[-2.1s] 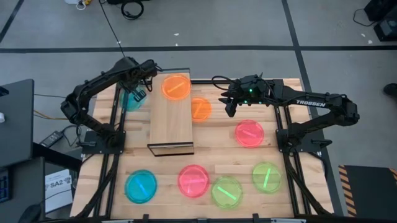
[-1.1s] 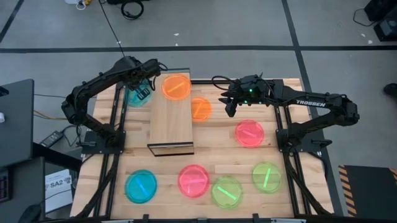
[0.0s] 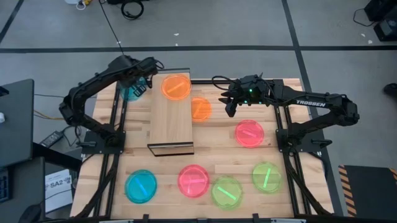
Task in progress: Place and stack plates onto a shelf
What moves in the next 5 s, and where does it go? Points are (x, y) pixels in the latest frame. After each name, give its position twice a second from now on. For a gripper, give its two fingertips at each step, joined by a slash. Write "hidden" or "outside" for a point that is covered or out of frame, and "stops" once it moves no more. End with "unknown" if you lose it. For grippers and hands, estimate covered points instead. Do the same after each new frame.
teal translucent plate: (131, 87) (129, 86) (132, 92) (145, 107) (155, 112) (166, 123) stops
robot's left gripper: (126, 78)/(126, 78) (122, 79)/(122, 79) (120, 85)/(120, 85) (131, 99)/(131, 99) (142, 103)/(142, 103) (155, 111)/(155, 111) (158, 111)/(158, 112) (156, 108)/(157, 109) (156, 108)/(157, 109) (154, 105)/(158, 109) (146, 109)/(150, 113)

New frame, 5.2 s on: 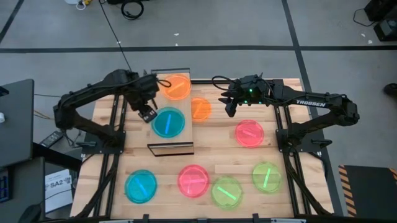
robot's left gripper: (144, 111)/(148, 116) (141, 130)/(144, 136) (137, 149)/(140, 155) (137, 163)/(138, 169) (135, 173)/(135, 181) (132, 168)/(133, 175) (132, 167)/(134, 173) (133, 168)/(135, 174) stops

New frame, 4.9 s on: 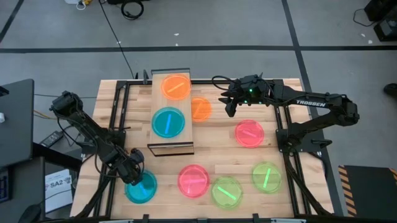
teal translucent plate: (141, 186) (140, 184) (142, 185) (144, 191) (146, 198) (148, 205) (162, 195) (177, 160) (182, 115) (176, 82) (177, 80)
robot's left gripper: (135, 170)/(138, 174) (136, 170)/(137, 172) (137, 172)/(137, 172) (137, 177)/(137, 177) (140, 181)/(140, 181) (143, 191)/(143, 191) (158, 182)/(158, 183) (171, 140)/(171, 140) (170, 100)/(170, 100) (160, 77)/(160, 77) (162, 76)/(162, 76)

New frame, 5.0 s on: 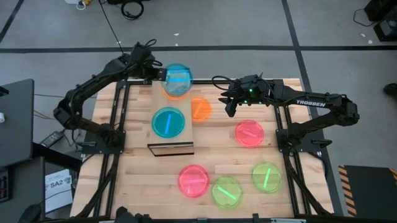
robot's left gripper: (162, 76)/(162, 76) (163, 80)/(163, 80) (159, 80)/(159, 80) (160, 82)/(161, 82) (159, 82)/(162, 82) (157, 80)/(162, 82) (158, 81)/(163, 82) (153, 79)/(158, 80) (149, 90)/(153, 93) (152, 102)/(156, 106) (156, 109)/(159, 115)
robot's right gripper: (219, 99)/(221, 95) (219, 99)/(221, 95) (219, 99)/(221, 95) (219, 99)/(221, 95) (219, 99)/(221, 95) (219, 99)/(221, 95) (219, 99)/(221, 95) (219, 99)/(221, 95) (219, 100)/(222, 96) (232, 107)/(234, 102) (237, 112)/(238, 107)

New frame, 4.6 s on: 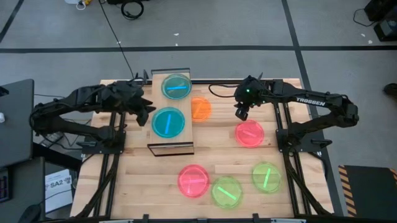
pink translucent plate: (249, 133) (249, 133) (249, 133) (249, 133) (249, 133) (249, 133) (247, 133) (241, 130) (234, 124) (225, 111) (212, 96)
robot's left gripper: (153, 103)/(156, 108) (156, 109)/(158, 115) (156, 110)/(158, 115) (156, 110)/(158, 115) (156, 110)/(158, 116) (156, 110)/(158, 116) (156, 110)/(158, 116) (156, 110)/(158, 116) (156, 110)/(158, 116) (153, 116)/(155, 122) (150, 116)/(152, 122)
robot's right gripper: (234, 106)/(236, 102) (238, 114)/(239, 110) (241, 119)/(242, 115) (243, 121)/(244, 117) (244, 122)/(245, 118) (246, 123)/(247, 119) (246, 121)/(246, 120) (244, 120)/(244, 120) (238, 111)/(238, 111) (230, 100)/(230, 100) (222, 85)/(222, 85)

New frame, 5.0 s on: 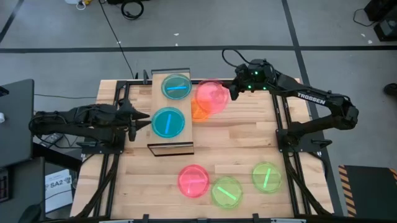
pink translucent plate: (212, 96) (193, 100) (169, 116) (168, 117) (167, 118) (167, 118) (168, 120) stops
robot's right gripper: (222, 85)/(222, 85) (204, 91)/(204, 91) (179, 104)/(179, 104) (176, 107)/(176, 107) (177, 105)/(177, 105) (177, 106)/(177, 106) (176, 106)/(177, 105) (175, 107)/(178, 104) (175, 108)/(178, 104) (176, 107)/(179, 103) (194, 96)/(197, 91)

